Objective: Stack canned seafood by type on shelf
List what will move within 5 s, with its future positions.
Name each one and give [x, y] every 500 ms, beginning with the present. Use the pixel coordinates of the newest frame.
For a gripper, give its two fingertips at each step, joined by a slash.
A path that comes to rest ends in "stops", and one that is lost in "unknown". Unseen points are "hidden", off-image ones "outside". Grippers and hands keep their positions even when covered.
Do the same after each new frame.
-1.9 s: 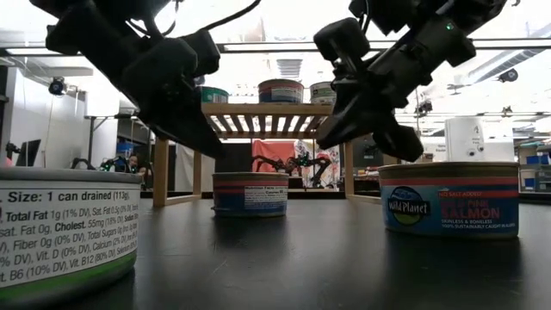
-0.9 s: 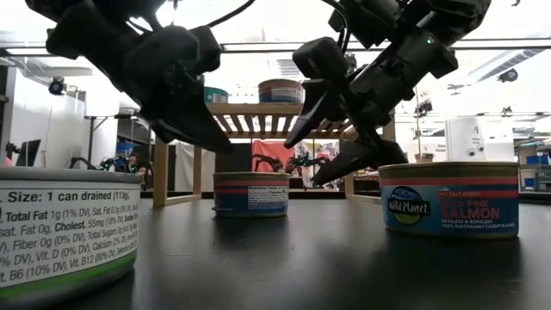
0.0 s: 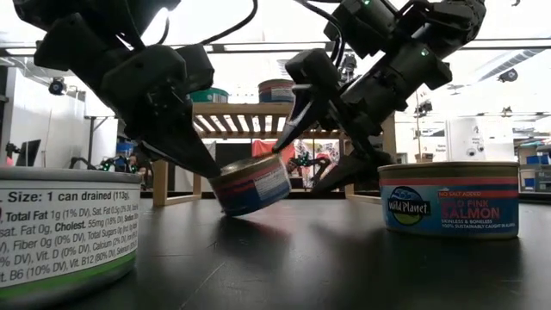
blue and pink salmon can: [250, 184] [250, 180] [248, 177] [249, 175] [273, 95] [274, 53] [278, 38] [286, 59] [288, 64] stops
left gripper: [215, 178]/[220, 175] [217, 179]/[222, 175] [220, 180]/[225, 176] [224, 182]/[229, 177] [224, 103]/[228, 96] [227, 90]/[231, 82] [229, 84]/[233, 76] [231, 86]/[234, 78] [231, 86]/[234, 78] [233, 81]/[236, 73] [244, 54]/[248, 46]
right gripper: [273, 152]/[311, 193] [255, 149]/[293, 192] [239, 147]/[275, 189] [249, 156]/[277, 177] [277, 66]/[300, 97] [279, 29]/[293, 59] [283, 16]/[292, 45] [288, 40]/[298, 66] [289, 46]/[297, 74] [287, 47]/[297, 77] [286, 49]/[296, 79]

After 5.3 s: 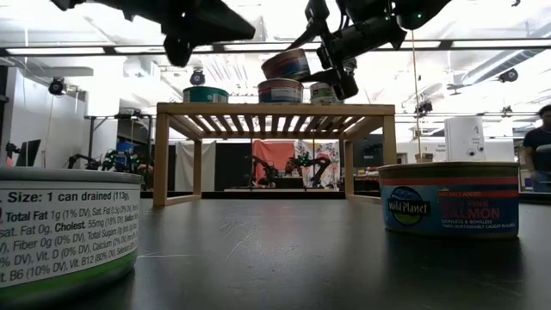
left gripper: [251, 38]/[255, 30] [255, 29]/[258, 22] [258, 21]/[262, 14] [260, 24]/[263, 17] [260, 26]/[263, 20] [260, 29]/[263, 23] [260, 33]/[263, 26] [260, 35]/[263, 28] [259, 37]/[262, 31] stops

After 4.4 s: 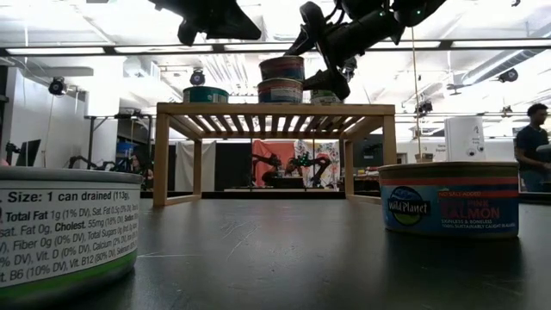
left gripper: [258, 39]/[261, 33] [258, 41]/[260, 34] [256, 42]/[258, 35] [246, 38]/[249, 32] [237, 35]/[240, 28] [226, 33]/[230, 27] [211, 36]/[214, 31] [183, 51]/[187, 47] [137, 84]/[142, 82] [92, 117]/[97, 116] [130, 97]/[136, 96]
right gripper: [283, 54]/[300, 86] [282, 49]/[300, 80] [281, 48]/[299, 76] [282, 57]/[295, 78] [283, 66]/[291, 80] [285, 72]/[289, 79] [290, 63]/[294, 69] [306, 60]/[310, 65] [338, 67]/[342, 72] [370, 74]/[375, 78] [403, 60]/[408, 65]

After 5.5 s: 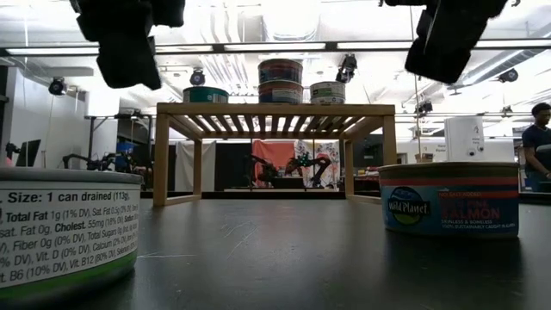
blue and pink salmon can: [449, 200] [449, 200] [449, 200] [431, 199] [390, 198] [359, 197] [334, 195] stops
left gripper: [154, 90]/[160, 86] [194, 66]/[199, 61] [215, 77]/[221, 71] [230, 84]/[236, 77] [242, 86]/[248, 79] [267, 92]/[272, 85] [287, 97]/[292, 89] [290, 94]/[295, 85] [292, 102]/[297, 93] [293, 120]/[297, 113] [279, 144]/[283, 138]
right gripper: [427, 73]/[432, 77] [450, 81]/[455, 83] [449, 132]/[454, 133] [436, 164]/[441, 166] [425, 171]/[431, 172] [442, 177]/[449, 179] [454, 178]/[460, 180] [441, 155]/[446, 158] [410, 101]/[415, 106] [381, 156]/[387, 161] [380, 156]/[386, 161]

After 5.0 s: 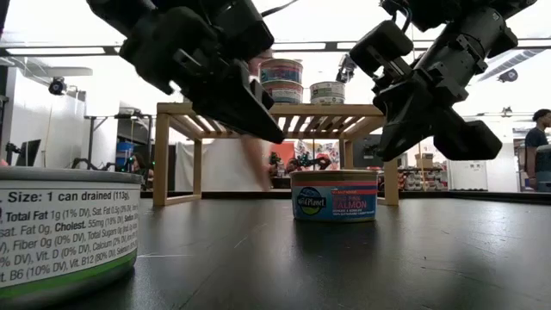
blue and pink salmon can: [334, 195] [334, 195] [334, 195] [334, 195] [335, 196] [332, 187] [333, 178] [340, 159] [362, 74] [359, 67] [350, 80]
left gripper: [279, 144]/[283, 138] [293, 150]/[298, 144] [306, 156]/[311, 150] [303, 169]/[308, 164] [304, 172]/[309, 167] [296, 176]/[301, 170] [290, 186]/[296, 180] [283, 181]/[288, 175] [258, 144]/[262, 137] [254, 136]/[258, 129] [254, 137]/[259, 130]
right gripper: [380, 156]/[386, 161] [369, 151]/[388, 169] [359, 148]/[389, 177] [343, 167]/[379, 199] [346, 170]/[380, 214] [331, 160]/[372, 205] [326, 151]/[366, 187] [340, 136]/[370, 163] [372, 48]/[389, 85] [372, 43]/[383, 79] [364, 59]/[371, 92]

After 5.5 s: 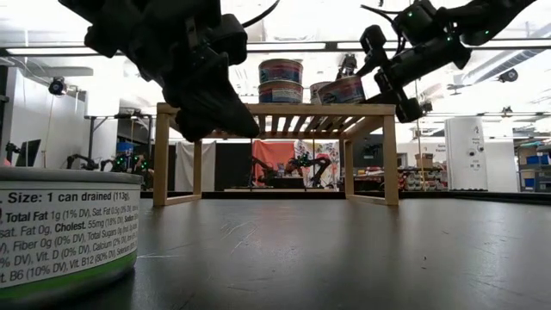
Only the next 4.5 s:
left gripper: [255, 137]/[259, 130] [255, 138]/[260, 131] [256, 139]/[260, 132] [255, 140]/[260, 132] [255, 140]/[259, 133] [254, 140]/[258, 133] [252, 139]/[256, 133] [242, 136]/[247, 130] [221, 126]/[227, 120] [205, 118]/[212, 112]
right gripper: [356, 75]/[359, 104] [353, 74]/[359, 104] [350, 73]/[359, 104] [347, 75]/[361, 105] [348, 76]/[366, 106] [352, 76]/[372, 106] [353, 77]/[374, 105] [356, 75]/[376, 103] [362, 71]/[380, 100] [367, 67]/[383, 96]

